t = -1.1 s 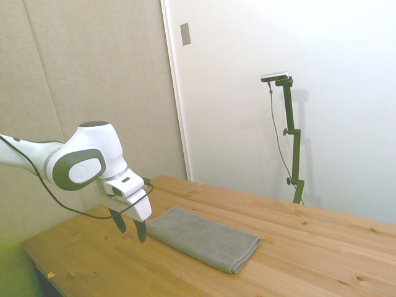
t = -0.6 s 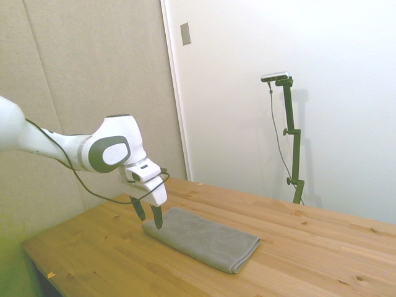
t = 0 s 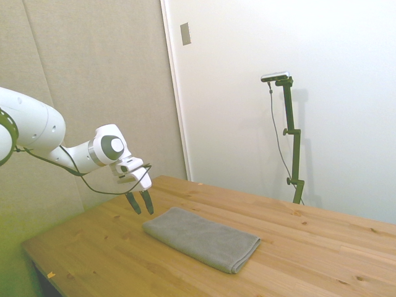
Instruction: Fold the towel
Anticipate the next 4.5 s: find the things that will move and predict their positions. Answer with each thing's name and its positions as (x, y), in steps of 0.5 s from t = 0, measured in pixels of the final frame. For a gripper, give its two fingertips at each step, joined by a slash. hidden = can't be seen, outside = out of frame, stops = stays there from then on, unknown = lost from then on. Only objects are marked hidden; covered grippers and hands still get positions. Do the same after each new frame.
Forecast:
gray towel: (202, 239) (202, 239) (202, 239) (202, 239) (202, 239) (202, 239) (202, 238) (201, 232) (208, 232) (218, 239)
gripper: (151, 212)/(140, 212) (155, 216)/(145, 218) (164, 217)/(155, 222) (167, 216)/(158, 221) (166, 218)/(160, 221) (166, 221)/(162, 223) (165, 220)/(165, 220) (168, 204)/(168, 204) (190, 200)/(190, 200) (220, 223)/(220, 223)

